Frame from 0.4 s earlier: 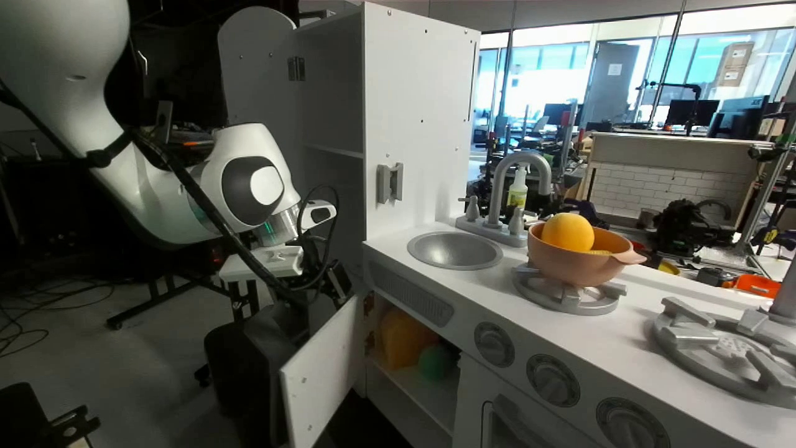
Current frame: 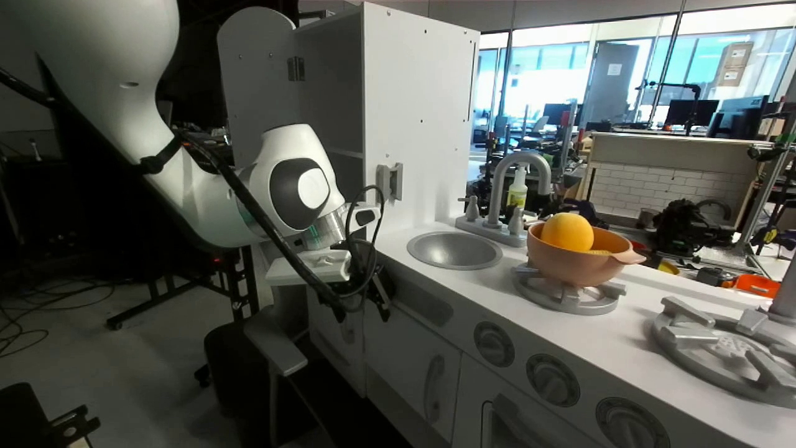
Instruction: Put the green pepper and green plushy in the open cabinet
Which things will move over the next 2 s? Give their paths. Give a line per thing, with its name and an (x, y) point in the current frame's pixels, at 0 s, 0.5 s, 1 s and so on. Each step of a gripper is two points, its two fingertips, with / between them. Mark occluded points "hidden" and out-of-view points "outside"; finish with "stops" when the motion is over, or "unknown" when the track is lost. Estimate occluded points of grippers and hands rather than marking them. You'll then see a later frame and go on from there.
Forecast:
gripper: (385, 317)/(345, 318) (415, 348)/(369, 348) (432, 352)/(374, 347) (392, 302)/(321, 287) (306, 166)/(205, 152)

